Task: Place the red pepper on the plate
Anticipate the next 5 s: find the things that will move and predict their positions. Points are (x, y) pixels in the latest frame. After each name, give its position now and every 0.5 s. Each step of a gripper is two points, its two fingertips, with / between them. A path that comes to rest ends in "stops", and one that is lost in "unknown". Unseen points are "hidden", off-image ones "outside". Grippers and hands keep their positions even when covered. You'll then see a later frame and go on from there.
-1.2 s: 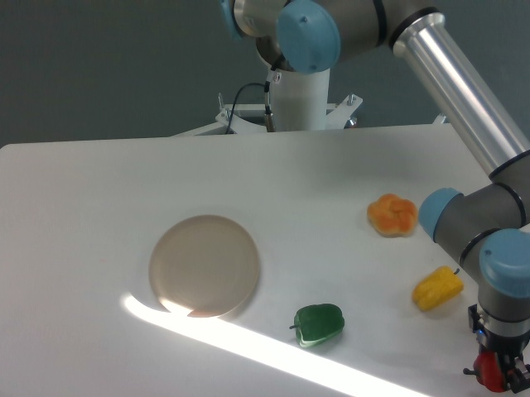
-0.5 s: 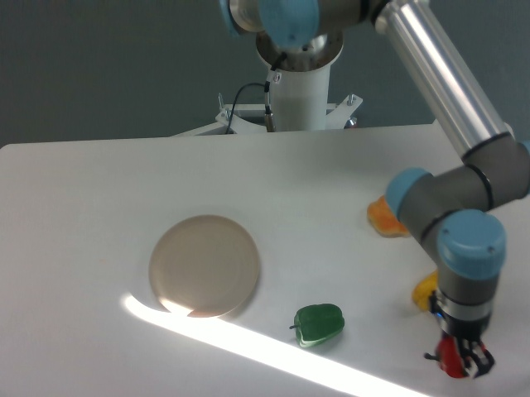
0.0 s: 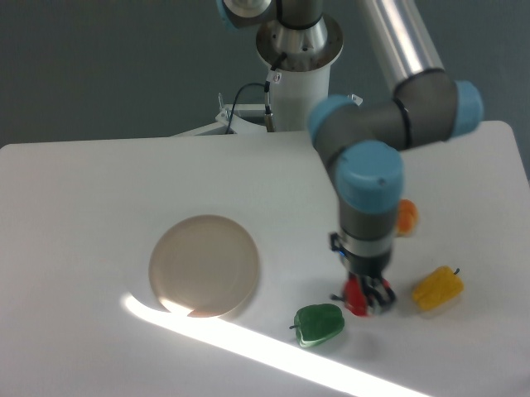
red pepper: (364, 296) (304, 270) (244, 244) (212, 246) (205, 259) (206, 267) stops
gripper: (373, 305)/(363, 289) (275, 249)/(266, 235) (237, 234)/(226, 222) (212, 253)/(205, 240) (205, 265)/(198, 252) (207, 273)/(201, 259) stops

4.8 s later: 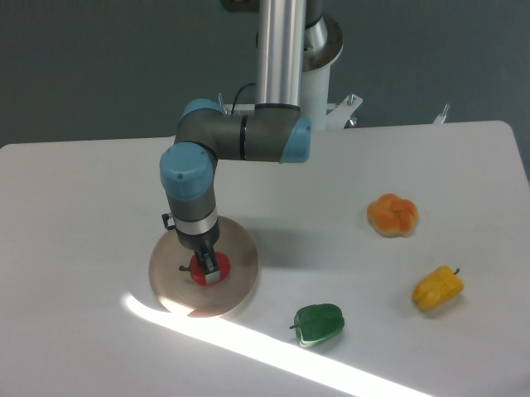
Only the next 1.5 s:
gripper: (209, 274)/(204, 260) (209, 275)/(203, 259) (211, 279)/(201, 253) (214, 282)/(200, 246)

